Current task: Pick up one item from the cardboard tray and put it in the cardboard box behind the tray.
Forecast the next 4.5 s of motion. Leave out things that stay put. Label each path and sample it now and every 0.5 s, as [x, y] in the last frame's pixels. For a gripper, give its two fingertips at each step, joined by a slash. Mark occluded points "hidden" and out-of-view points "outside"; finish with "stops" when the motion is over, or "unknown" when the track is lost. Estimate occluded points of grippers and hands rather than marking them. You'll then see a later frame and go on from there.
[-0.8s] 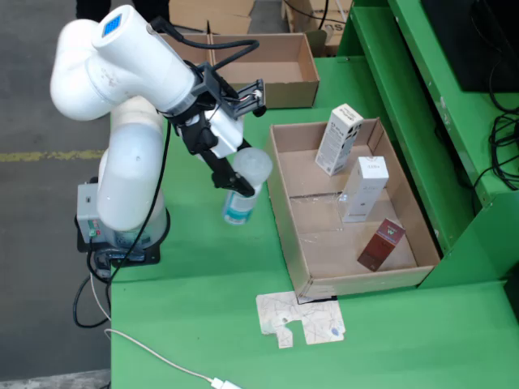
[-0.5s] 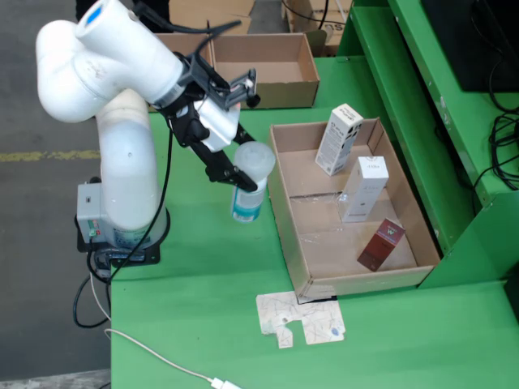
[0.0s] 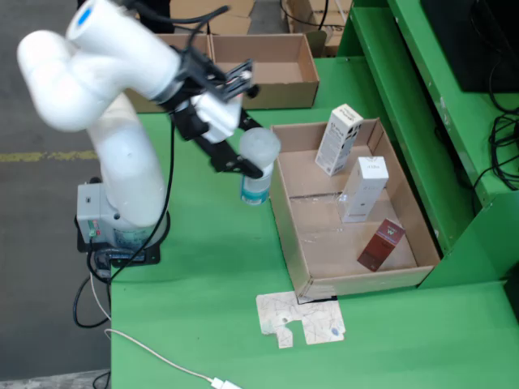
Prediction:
white bottle with teal label: [258, 165] [280, 118] [291, 116] [304, 113] [321, 96] [321, 96] [338, 84] [355, 70] [358, 63] [358, 62]
black two-finger gripper: [259, 173]/[265, 136] [291, 121]/[284, 89] [305, 116]/[299, 85] [320, 112]/[314, 83] [336, 95]/[330, 66] [337, 95]/[330, 66] [352, 82]/[345, 53] [369, 67]/[360, 39] [373, 60]/[363, 33] [373, 60]/[363, 32]

